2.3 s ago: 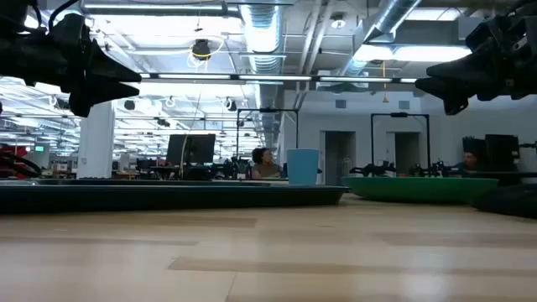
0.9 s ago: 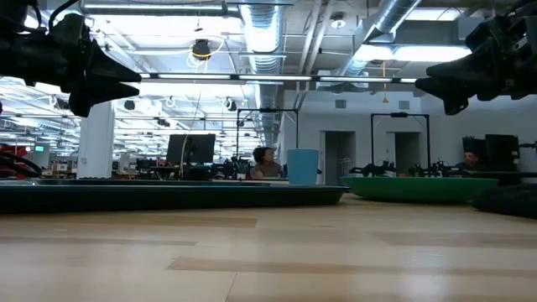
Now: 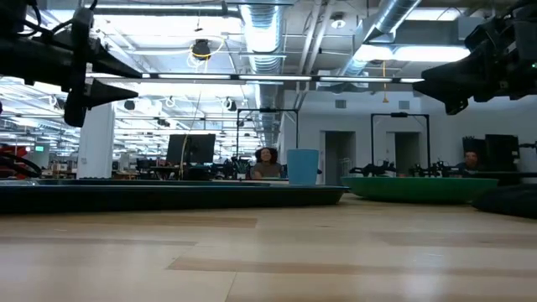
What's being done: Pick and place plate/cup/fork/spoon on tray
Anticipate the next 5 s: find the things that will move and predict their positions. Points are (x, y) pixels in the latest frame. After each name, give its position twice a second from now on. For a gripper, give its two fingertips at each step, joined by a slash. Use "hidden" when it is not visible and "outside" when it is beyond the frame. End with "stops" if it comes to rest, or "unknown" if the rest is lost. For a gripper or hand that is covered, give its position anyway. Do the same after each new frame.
green plate: (420, 190) (420, 190) (420, 190) (420, 190) (420, 190) (418, 189) (415, 189) (412, 189) (408, 188) (397, 186) (377, 173)
robot's left gripper: (137, 93)/(141, 78) (135, 95)/(139, 79) (137, 57)/(137, 38) (140, 19)/outside (161, 24)/outside (176, 41)/(186, 13) (185, 53)/(196, 27) stops
robot's right gripper: (422, 75)/(413, 87) (420, 58)/(413, 81) (434, 13)/(426, 36) (417, 35)/(427, 51) (423, 117)/(447, 121) (468, 168)/(499, 168) (475, 190)/(507, 190) (469, 174)/(498, 174) (462, 186)/(487, 185) (463, 197)/(479, 197) (456, 169)/(457, 169)

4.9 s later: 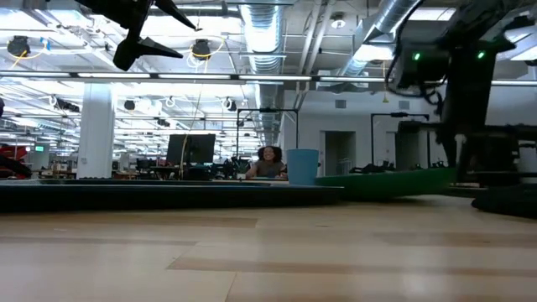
green plate: (387, 184) (337, 130) (288, 101) (248, 165) (242, 180) stops
light blue cup: (303, 169) (303, 169) (303, 169) (303, 169) (303, 169) (303, 169) (303, 169) (302, 169) (302, 169) (300, 159) (293, 127)
robot's left gripper: (184, 55)/(196, 29) (183, 57)/(195, 31) (182, 59)/(194, 33) (180, 63)/(193, 38) (178, 65)/(192, 41) (179, 69)/(193, 45) (179, 69)/(193, 46) (176, 74)/(190, 50) (173, 77)/(188, 55) (172, 78)/(188, 56) (181, 75)/(195, 54)
robot's right gripper: (457, 178)/(458, 178) (417, 127)/(418, 127) (350, 119)/(350, 119) (319, 165)/(320, 165) (315, 179)/(321, 181) (303, 163)/(319, 170) (323, 126)/(340, 128) (316, 127)/(331, 132) (307, 155)/(321, 158) (315, 157)/(316, 157) (309, 106)/(309, 106)

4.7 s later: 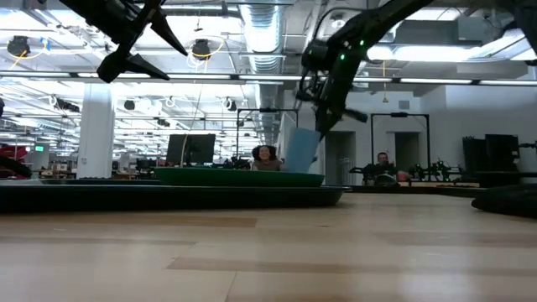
light blue cup: (301, 151) (287, 111) (281, 113) (286, 122) (273, 121) (272, 121) (272, 122) (272, 122) (270, 126) (255, 144) (241, 161)
robot's left gripper: (172, 78)/(188, 56) (203, 69)/(214, 50) (237, 92)/(248, 80) (253, 99)/(263, 85) (252, 102)/(263, 90) (255, 104)/(264, 95) (258, 101)/(259, 100) (256, 104)/(262, 99) (257, 104)/(257, 104) (249, 110)/(249, 110) (244, 114)/(244, 114)
robot's right gripper: (314, 138)/(315, 138) (303, 103)/(303, 103) (296, 103)/(296, 103) (300, 111)/(300, 111) (288, 107)/(288, 108) (286, 106)/(287, 106) (283, 104)/(284, 104) (282, 103)/(283, 104) (278, 100)/(279, 101) (274, 96)/(275, 97) (273, 95)/(275, 97)

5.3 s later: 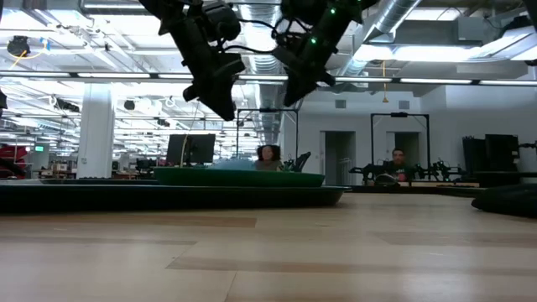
light blue cup: (232, 172) (217, 173) (212, 174) (211, 174) (204, 174) (138, 173) (109, 172) (109, 172) (108, 172) (126, 172) (138, 171)
robot's left gripper: (230, 121)/(233, 120) (201, 134)/(212, 132) (218, 150)/(229, 148) (220, 151)/(232, 152) (212, 167)/(218, 169) (201, 171)/(201, 171) (187, 97)/(190, 97) (129, 99)/(152, 102) (89, 141)/(121, 142) (93, 167)/(125, 163) (126, 163)/(151, 155)
robot's right gripper: (285, 104)/(288, 105) (291, 110)/(300, 114) (316, 123)/(327, 125) (317, 122)/(327, 124) (323, 124)/(333, 125) (329, 117)/(340, 118) (360, 57)/(371, 62) (373, 44)/(384, 49) (379, 47)/(389, 51) stops

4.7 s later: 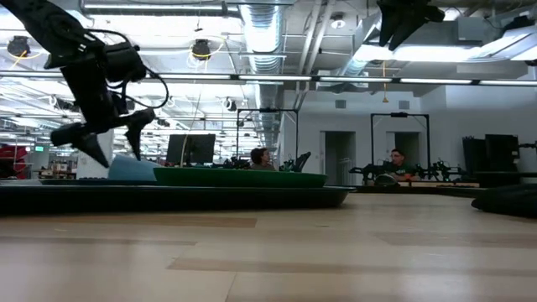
light blue cup: (138, 172) (138, 171) (138, 170) (138, 169) (179, 121) (218, 90) (244, 126) (250, 144) (251, 143) (254, 142) (255, 142)
robot's left gripper: (114, 166)/(142, 159) (130, 167)/(155, 159) (143, 175)/(162, 167) (155, 167)/(156, 167) (202, 126)/(202, 126) (223, 76)/(223, 76) (242, 127)/(242, 127) (245, 136)/(245, 136) (241, 137)/(241, 137) (246, 136)/(246, 136) (250, 135)/(250, 135)
robot's right gripper: (379, 47)/(390, 51) (376, 45)/(386, 50) (376, 46)/(386, 50) (376, 46)/(386, 50) (379, 47)/(389, 51) (388, 49)/(398, 53) (402, 49)/(413, 52) (400, 26)/(411, 33) outside outside outside

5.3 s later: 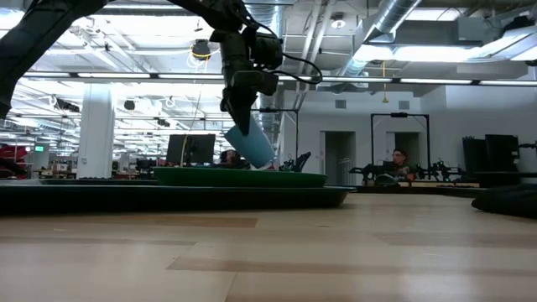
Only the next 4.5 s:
light blue cup: (251, 143) (248, 145) (245, 152) (238, 159) (240, 157) (237, 164) (239, 165) (246, 165) stops
robot's left gripper: (247, 135)/(247, 135) (242, 138)/(242, 138) (239, 149)/(239, 149) (232, 153)/(232, 153) (232, 153)/(232, 153) (230, 161)/(230, 161) (230, 160)/(229, 161) (240, 147)/(238, 150) (260, 103)/(263, 104) (258, 10)/outside

